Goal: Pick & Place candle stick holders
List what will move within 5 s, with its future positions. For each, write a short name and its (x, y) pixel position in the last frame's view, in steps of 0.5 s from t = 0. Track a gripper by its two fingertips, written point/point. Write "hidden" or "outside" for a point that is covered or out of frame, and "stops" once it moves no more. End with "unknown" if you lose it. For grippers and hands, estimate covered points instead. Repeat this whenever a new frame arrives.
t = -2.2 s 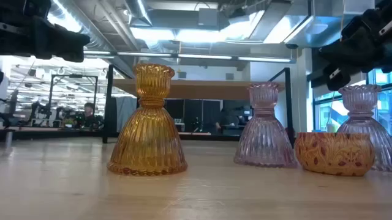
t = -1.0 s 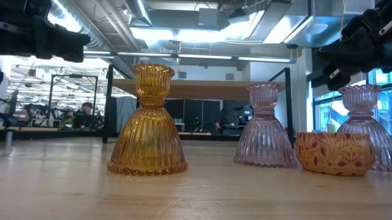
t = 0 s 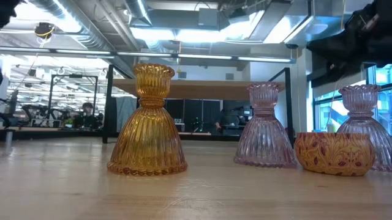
robot's left gripper: outside outside outside outside outside (192, 35)/(192, 35) (198, 34)/(198, 34) stops
robot's right gripper: (306, 45)/(306, 46) (306, 42)/(306, 43) (308, 34)/(308, 34) (309, 30)/(309, 30) (323, 22)/(323, 23) (351, 8)/(329, 26) outside outside outside/(382, 17) outside outside/(379, 102)

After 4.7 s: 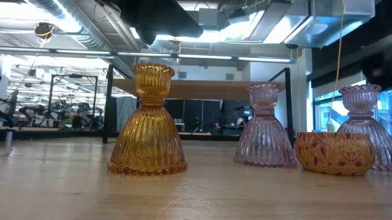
robot's right gripper: outside/(391, 68) outside/(381, 123) outside/(376, 112) outside/(391, 142) outside/(383, 161) outside outside outside outside/(350, 146) outside/(345, 149) (384, 164)/(339, 157)

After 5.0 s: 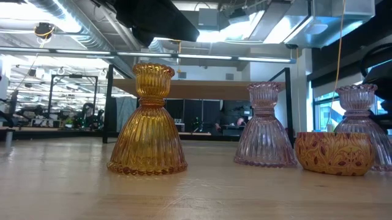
pink ribbed glass candlestick holder: (360, 128) (352, 128) (349, 128) (349, 128) (346, 128) stops
blue patterned candle holder: hidden (381, 147) (380, 147) (380, 147) (374, 144) (331, 98) (288, 53) (249, 33) (230, 51) (231, 68) (230, 79)
robot's left gripper: (197, 37)/(197, 37) (197, 37)/(197, 37) (197, 37)/(197, 37) (197, 36)/(197, 36) (197, 36)/(197, 36) (197, 36)/(197, 36) (193, 31)/(193, 31) (191, 27)/(191, 27) (190, 27)/(190, 27) (181, 18)/(181, 17) (182, 19)/(182, 19)
robot's right gripper: (384, 164)/(339, 157) (379, 171)/(336, 161) (372, 168)/(339, 163) (365, 164)/(338, 159) (365, 166)/(337, 160) (351, 113)/(327, 114) (268, 30)/(262, 32) (224, 31)/(226, 37) (202, 62)/(204, 67) (208, 77)/(215, 83) (208, 88)/(215, 92)

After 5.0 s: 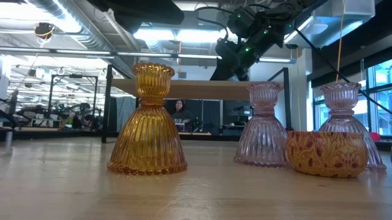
robot's left gripper: (182, 19)/(182, 19) (181, 22)/(180, 22) (180, 22)/(180, 22) (180, 22)/(180, 22) (176, 24)/(176, 24) (177, 24)/(177, 24) (180, 31)/(180, 31) (187, 34)/(187, 33) stops
robot's right gripper: (208, 88)/(215, 92) (207, 86)/(213, 91) (204, 83)/(211, 89) (198, 61)/(205, 68) outside outside/(277, 15) (358, 27)/(309, 58) (389, 68)/(340, 86) (379, 77)/(341, 103) (358, 92)/(331, 117) (373, 111)/(331, 129)

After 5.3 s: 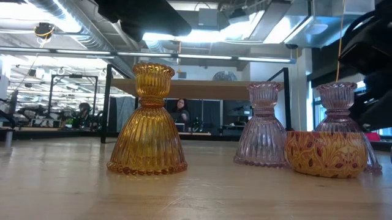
pink ribbed glass candlestick holder: (340, 128) (335, 127) (324, 125) (317, 124) (310, 118) (299, 108) (288, 90) (279, 61) (270, 48) (261, 59) (255, 69)
robot's left gripper: (189, 32)/(189, 32) (189, 32)/(189, 32) (189, 32)/(189, 32) (189, 33)/(189, 33) (188, 34)/(188, 34) (188, 34)/(188, 34) (187, 35)/(187, 35) (185, 39)/(185, 39) stops
robot's right gripper: (358, 129)/(317, 141) (321, 138)/(297, 146) (299, 136)/(290, 141) (294, 132)/(286, 136) (279, 96)/(274, 103) (271, 93)/(267, 99) (257, 62)/(255, 68) (258, 23)/(257, 30) (247, 30)/(250, 36) (244, 42)/(246, 48) (238, 54)/(241, 59)

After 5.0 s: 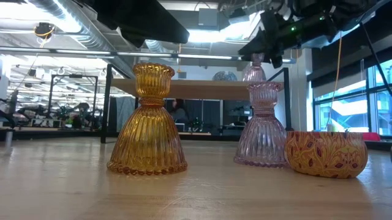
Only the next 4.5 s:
pink ribbed glass candlestick holder: (255, 69) (255, 71) (249, 74) stops
robot's right gripper: (238, 54)/(241, 59) (239, 57)/(243, 62) (229, 63)/(233, 68) (231, 68)/(235, 72) (229, 67)/(235, 72) (227, 49)/(234, 56) outside/(236, 13) outside outside/(343, 4) (328, 63)/(302, 73)

